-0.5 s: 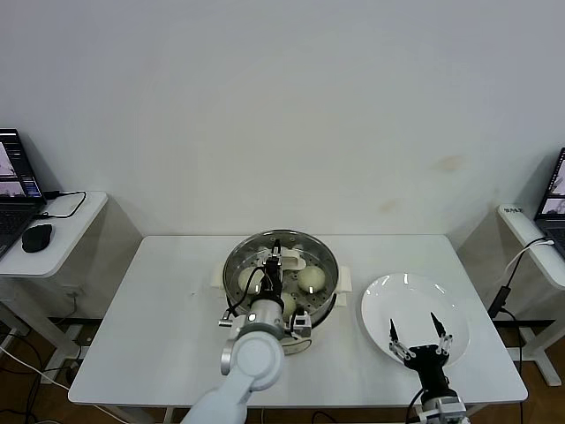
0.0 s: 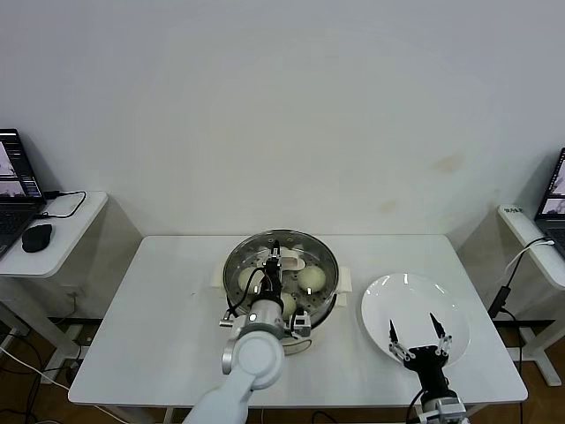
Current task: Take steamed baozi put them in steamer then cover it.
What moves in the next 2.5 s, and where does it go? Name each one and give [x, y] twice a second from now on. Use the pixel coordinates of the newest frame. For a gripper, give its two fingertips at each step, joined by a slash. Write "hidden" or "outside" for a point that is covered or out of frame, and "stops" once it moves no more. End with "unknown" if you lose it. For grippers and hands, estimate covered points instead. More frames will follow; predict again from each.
robot's left gripper: [281, 224]/[281, 226] [282, 225]/[282, 228] [276, 221]/[279, 238] [238, 229]/[260, 256] [152, 271]/[199, 280] [125, 319]/[171, 316]
robot's right gripper: [434, 302]/[395, 307] [433, 302]/[394, 308] [431, 303]/[392, 309] [434, 304]/[395, 311] [435, 315]/[396, 323] [432, 331]/[393, 340]

